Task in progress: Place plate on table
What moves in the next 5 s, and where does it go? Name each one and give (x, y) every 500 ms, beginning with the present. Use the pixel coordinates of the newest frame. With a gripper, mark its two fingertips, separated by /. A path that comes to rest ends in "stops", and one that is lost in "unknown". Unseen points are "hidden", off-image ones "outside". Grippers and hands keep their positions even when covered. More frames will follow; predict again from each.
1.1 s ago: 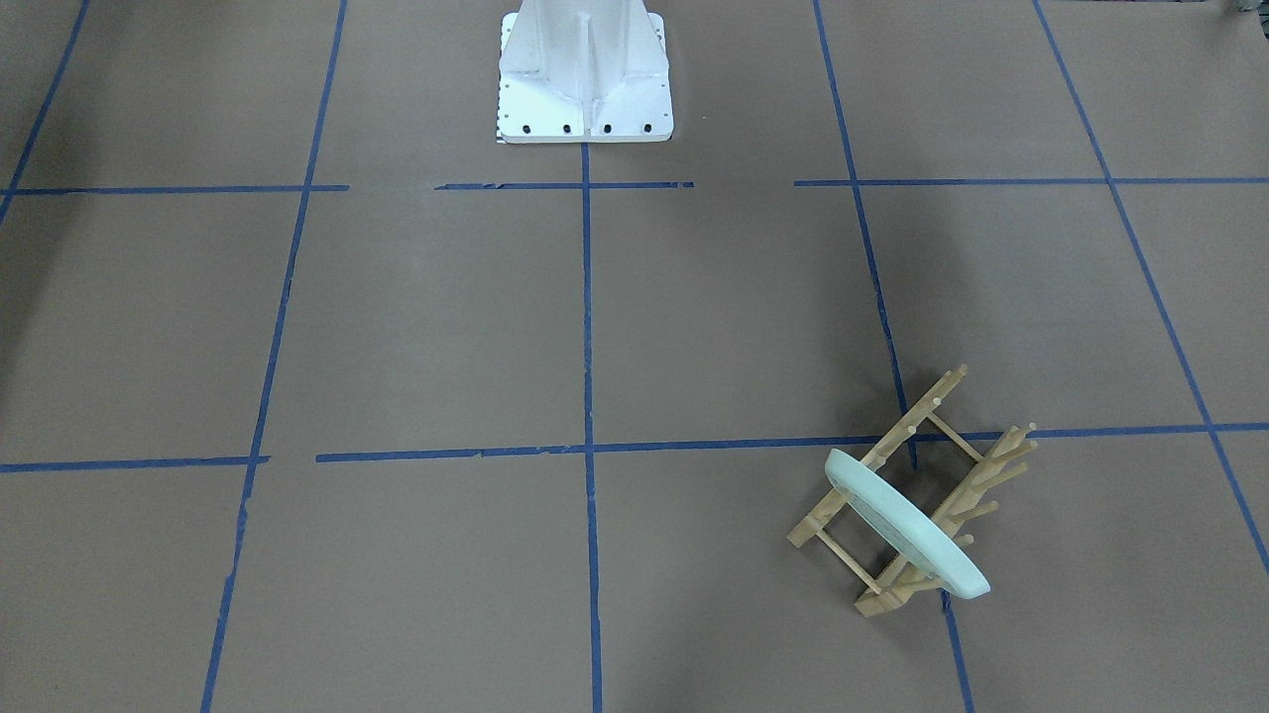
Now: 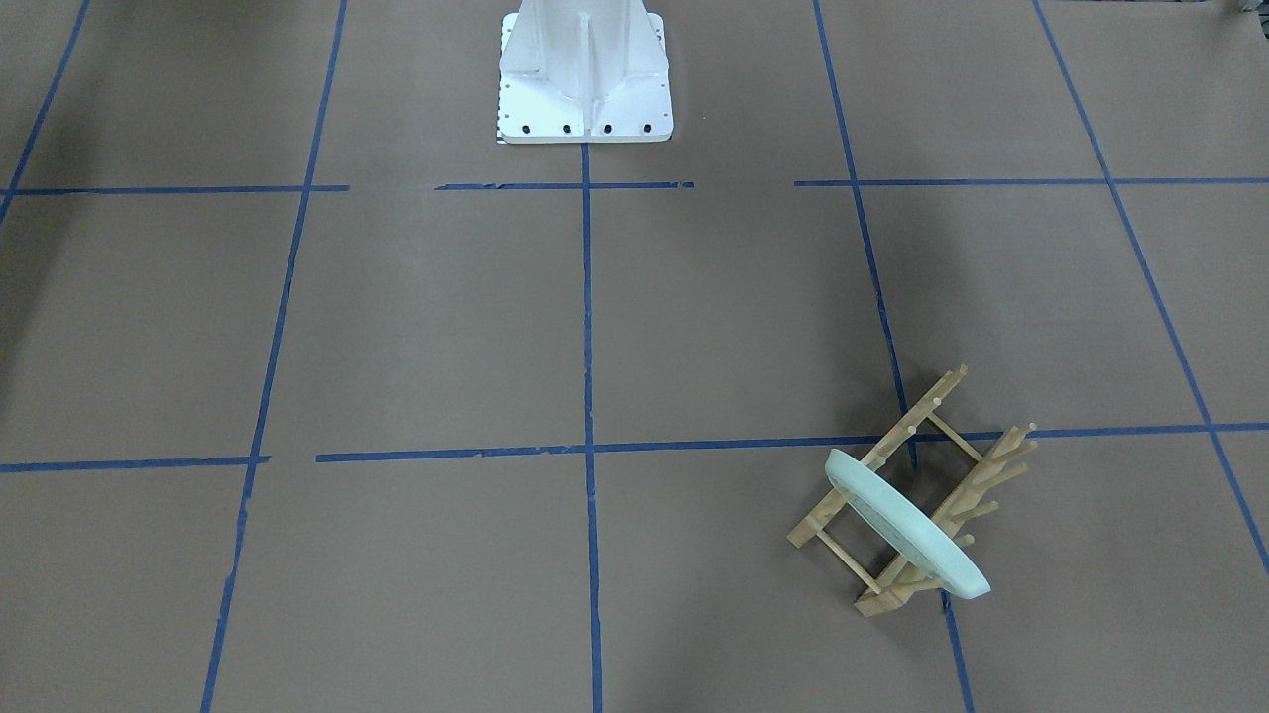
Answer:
pale green plate: (906, 523) (906, 523) (906, 523) (906, 523) (900, 523) (879, 499) (843, 423) (807, 346) (775, 313) (744, 288) (732, 279)
robot's left gripper: outside (1204, 364)/(1156, 371) (1001, 476)/(994, 505) (921, 509)/(920, 539) (895, 518)/(890, 538) (906, 523)/(906, 524) (925, 428)/(924, 429) (759, 348)/(757, 349) (684, 311)/(682, 312) (672, 293)/(667, 295) (729, 287)/(666, 305)

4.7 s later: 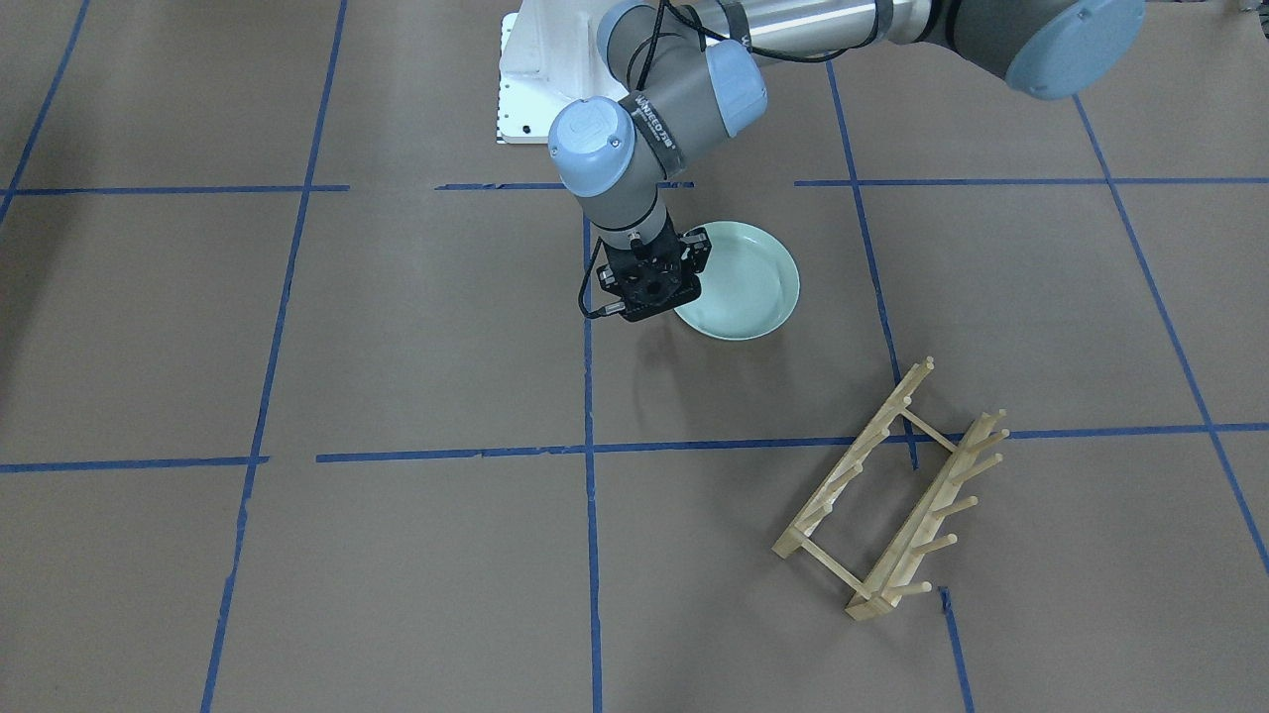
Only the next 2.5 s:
robot's left gripper: (681, 290)/(657, 298) (807, 296)/(723, 314) (1220, 326)/(1108, 325) outside outside outside

